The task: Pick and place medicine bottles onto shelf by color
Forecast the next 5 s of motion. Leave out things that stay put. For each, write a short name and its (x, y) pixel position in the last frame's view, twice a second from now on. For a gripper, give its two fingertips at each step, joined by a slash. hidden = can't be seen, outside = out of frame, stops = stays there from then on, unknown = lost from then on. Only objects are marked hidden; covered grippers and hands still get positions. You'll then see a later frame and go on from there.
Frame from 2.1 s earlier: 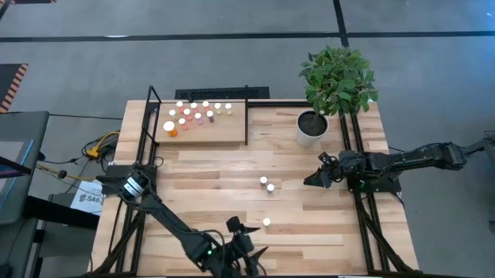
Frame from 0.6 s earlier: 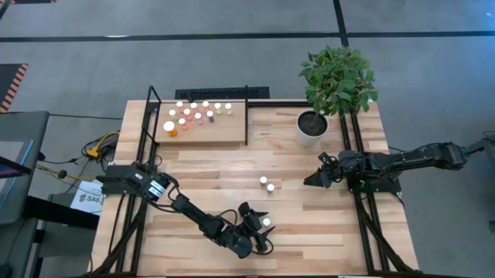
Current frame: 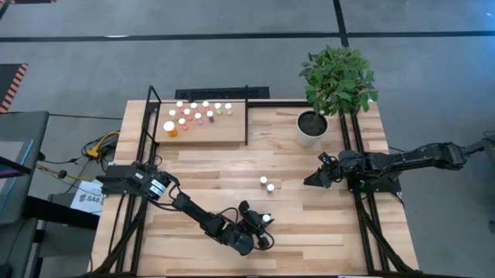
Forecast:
pale green medicine bottle: (266, 220) (266, 196) (240, 177) (213, 153) (204, 141) (204, 137) (204, 135) stops
robot's left gripper: (272, 215)/(274, 218) (271, 190)/(274, 193) (246, 170)/(250, 172) (215, 147)/(219, 148) (206, 135)/(210, 135) (205, 132)/(209, 133) (207, 130)/(211, 130) (206, 131)/(210, 131) (203, 131)/(207, 131) stops

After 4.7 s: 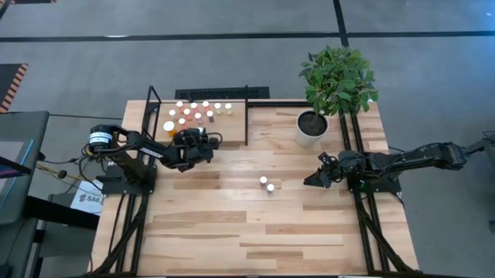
robot's left gripper: (201, 128)/(205, 128) (200, 129)/(206, 130) (200, 131)/(210, 132) (197, 132)/(210, 133) (192, 129)/(206, 131) (213, 116)/(225, 126) (244, 128)/(253, 137) (251, 146)/(259, 154) (263, 161)/(272, 172) (259, 170)/(269, 180) (257, 172)/(267, 182)

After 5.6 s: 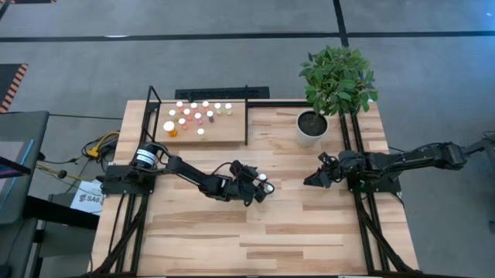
dark purple medicine bottle: (262, 179) (261, 177) (260, 176) (260, 176) (262, 175) (255, 164) (239, 148) (222, 134) (216, 127) (215, 129) hidden
robot's left gripper: (258, 168)/(268, 178) (257, 165)/(267, 174) (257, 165)/(267, 174) (260, 168)/(266, 173) (265, 172)/(268, 175) (263, 160)/(266, 163) (240, 141)/(244, 144) (220, 129)/(224, 130) (215, 124)/(219, 125) (215, 128)/(219, 129) (213, 132)/(217, 132)

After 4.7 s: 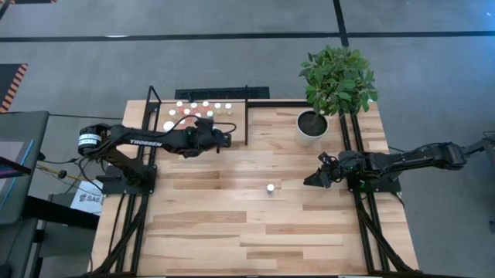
robot's left gripper: (216, 129)/(220, 130) (210, 135)/(214, 135) (212, 135)/(216, 135) (209, 132)/(213, 132) (204, 130)/(208, 130) (203, 127)/(207, 127) (203, 126)/(207, 125) (203, 127)/(210, 126) (207, 127)/(216, 127) (203, 122)/(217, 123) (225, 120)/(241, 125)

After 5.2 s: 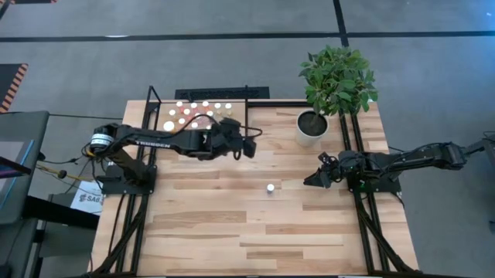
grayish medicine bottle: (270, 189) (270, 189) (270, 189) (270, 189) (270, 189) (270, 189) (270, 189) (269, 187) (266, 175) (262, 163) hidden
robot's left gripper: (240, 129)/(253, 135) (263, 152)/(274, 161) (271, 175)/(280, 188) (268, 185)/(278, 198) (267, 182)/(277, 194) (268, 181)/(278, 193) (271, 182)/(277, 190) (273, 182)/(276, 185) (275, 177)/(278, 180) (268, 159)/(272, 161) (238, 140)/(243, 142)

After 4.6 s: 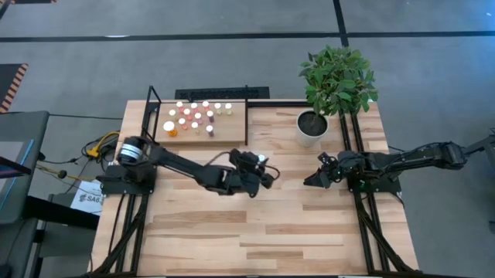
robot's left gripper: (264, 155)/(268, 157) (232, 138)/(237, 140) (223, 129)/(227, 130) (222, 129)/(226, 129) (218, 128)/(223, 129) (217, 125)/(221, 126) (216, 126)/(221, 127) (216, 128)/(223, 128) (215, 127)/(228, 128) (218, 121)/(232, 122) (219, 110)/(234, 112)

